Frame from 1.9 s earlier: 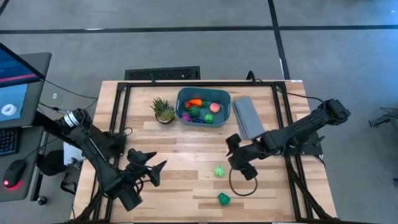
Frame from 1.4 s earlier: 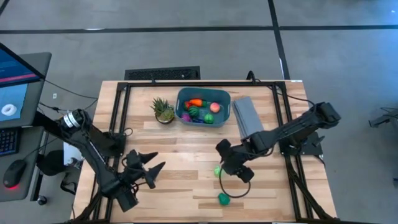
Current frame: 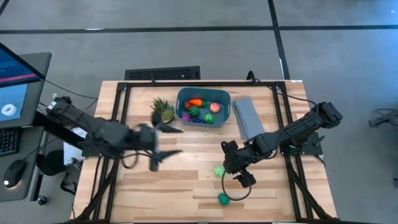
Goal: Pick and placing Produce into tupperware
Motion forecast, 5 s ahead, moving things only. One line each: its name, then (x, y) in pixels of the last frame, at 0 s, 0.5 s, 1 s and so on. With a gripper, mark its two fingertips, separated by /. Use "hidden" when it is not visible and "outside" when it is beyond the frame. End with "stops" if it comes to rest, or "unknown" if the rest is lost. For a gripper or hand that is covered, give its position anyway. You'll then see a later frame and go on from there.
robot's left gripper: (183, 132)/(184, 150) (155, 120)/(154, 130) (154, 125)/(154, 137) (155, 127)/(154, 141) (149, 126)/(147, 139) stops
robot's right gripper: (234, 179)/(227, 165) (232, 175)/(226, 162) (229, 172)/(223, 159) (225, 177)/(216, 164) (222, 179)/(211, 170) (223, 174)/(212, 165) (223, 175)/(213, 165) (222, 171)/(212, 161) (222, 170)/(214, 159) stops

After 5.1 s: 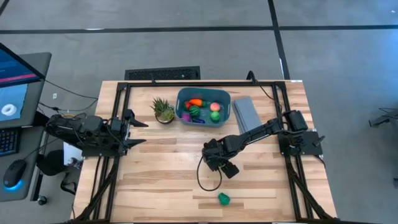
light green toy cabbage: hidden hidden hidden (204, 146) (202, 136) (202, 121) (204, 105) (203, 97) (202, 96) (202, 99) (203, 102)
robot's right gripper: (223, 169)/(216, 160) (222, 169)/(217, 160) (215, 164)/(211, 154) (204, 152)/(202, 141) (203, 143)/(202, 132) (203, 128)/(203, 118) (202, 113)/(204, 103) (202, 104)/(205, 96) (200, 103)/(203, 95) (199, 103)/(202, 95) (200, 109)/(204, 102)

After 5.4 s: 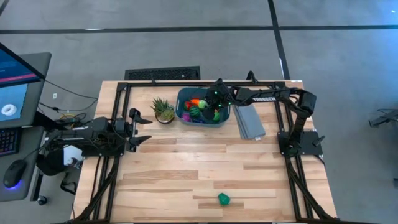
light green toy cabbage: (203, 105) (203, 105) (202, 106) (204, 112) stops
robot's left gripper: (153, 122)/(152, 136) (153, 123)/(152, 136) (153, 122)/(152, 135) (153, 123)/(152, 136) (153, 123)/(152, 136) (154, 123)/(152, 136) (154, 125)/(152, 137) (154, 126)/(152, 139) (154, 133)/(150, 145) (155, 136)/(150, 149) (155, 137)/(150, 149)
robot's right gripper: (200, 111)/(204, 104) (200, 111)/(204, 104) (200, 111)/(204, 104) (199, 117)/(203, 106) (206, 129)/(206, 116) (223, 150)/(222, 136) (235, 176)/(233, 161) (240, 193)/(241, 177) (215, 211)/(221, 198) (220, 205)/(228, 193) (221, 205)/(228, 193)

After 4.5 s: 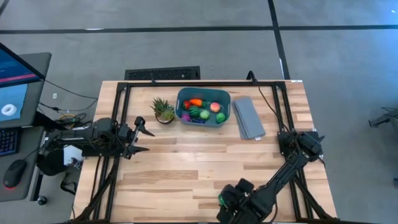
dark green toy pepper: (224, 199) hidden hidden hidden hidden hidden hidden hidden hidden (213, 190) (212, 179)
robot's right gripper: (220, 205)/(228, 193) (221, 205)/(228, 193) (221, 204)/(227, 192) (220, 205)/(227, 193) (222, 203)/(229, 192) (221, 202)/(228, 191) (221, 200)/(228, 191) (221, 200)/(228, 191) (216, 198)/(223, 190) (208, 197)/(216, 189) (207, 182)/(214, 175)

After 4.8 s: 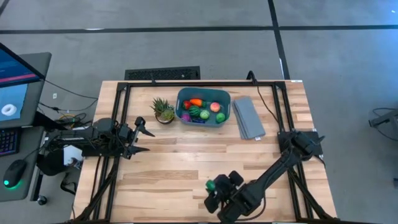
dark green toy pepper: (211, 185) (212, 169) (213, 154) (214, 140) (214, 129) (215, 106) (210, 96) (205, 101) stops
robot's left gripper: (155, 137)/(150, 149) (154, 138)/(149, 150) (154, 137)/(149, 150) (154, 137)/(149, 149) (154, 137)/(149, 149) (155, 133)/(151, 145) (155, 124)/(154, 136) stops
robot's right gripper: (206, 189)/(214, 181) (207, 172)/(215, 164) (207, 157)/(215, 148) (209, 142)/(217, 132) (211, 133)/(218, 126) (206, 108)/(211, 102) (207, 98)/(211, 93) (200, 105)/(203, 99) (201, 108)/(203, 100) stops

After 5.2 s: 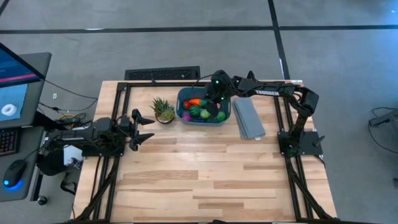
robot's right gripper: (202, 108)/(203, 100) (201, 110)/(203, 99) (203, 99)/(206, 86) (219, 103)/(219, 87) (237, 106)/(239, 90) (243, 110)/(245, 95) (244, 118)/(247, 103) (260, 114)/(263, 100) (261, 110)/(267, 96) (257, 112)/(262, 99) (253, 113)/(258, 101)

